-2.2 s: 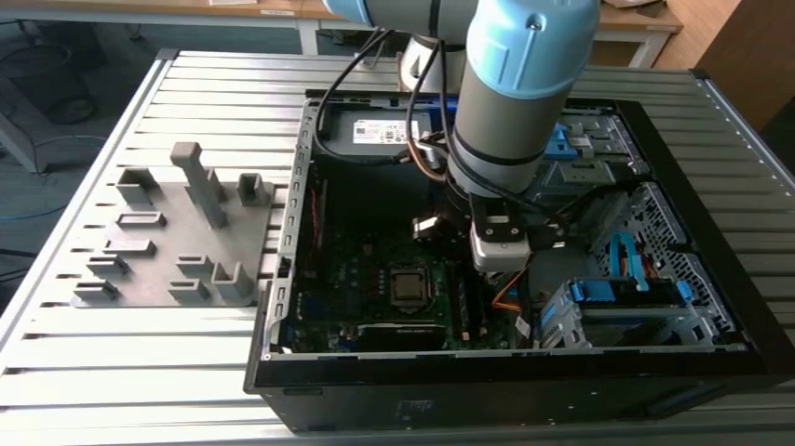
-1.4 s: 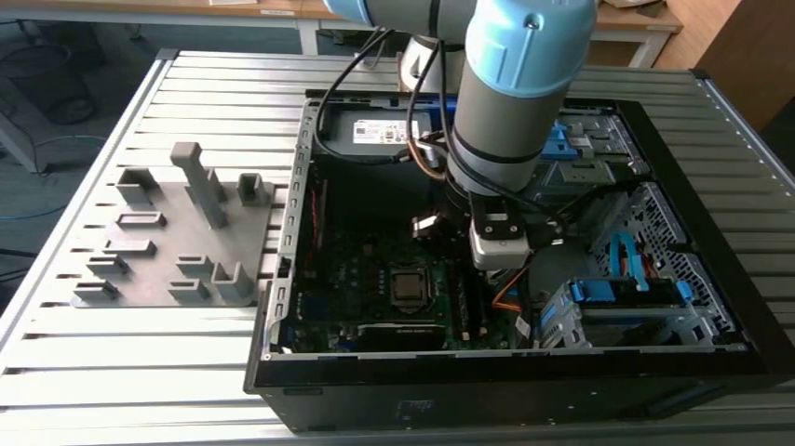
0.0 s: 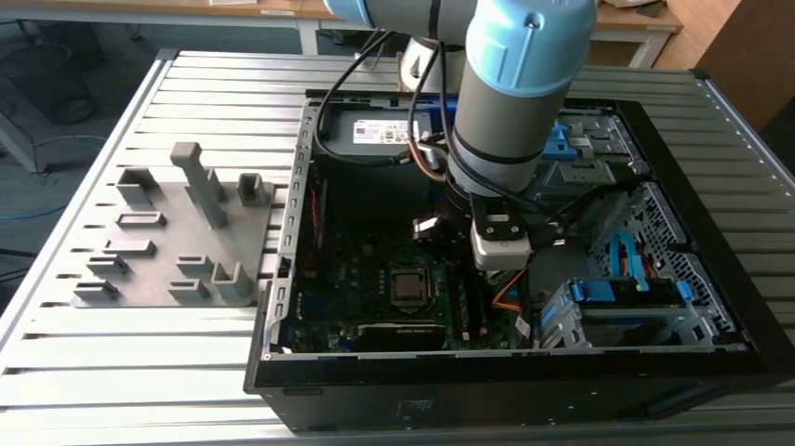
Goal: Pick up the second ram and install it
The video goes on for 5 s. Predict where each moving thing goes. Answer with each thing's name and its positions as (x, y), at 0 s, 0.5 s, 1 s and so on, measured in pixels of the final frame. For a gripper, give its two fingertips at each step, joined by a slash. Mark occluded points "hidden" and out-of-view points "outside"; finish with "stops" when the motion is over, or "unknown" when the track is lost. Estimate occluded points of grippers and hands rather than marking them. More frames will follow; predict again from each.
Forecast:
gripper: (458, 273)/(461, 273) (458, 272)/(461, 272) (457, 271)/(460, 271) (457, 271)/(460, 271) (457, 272)/(460, 272) (457, 273)/(460, 273) (457, 273)/(460, 273) (454, 272)/(463, 272) (457, 263)/(466, 263) (463, 252)/(466, 252) (466, 247)/(466, 247)

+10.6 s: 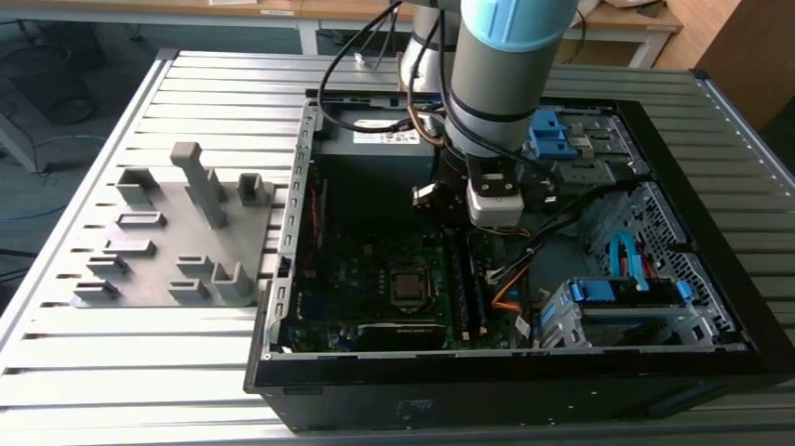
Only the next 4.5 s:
gripper: (457, 241)/(457, 241) (458, 248)/(458, 248) (459, 260)/(459, 260) (460, 272)/(460, 272) (462, 285)/(462, 285) (463, 297)/(463, 297) stops

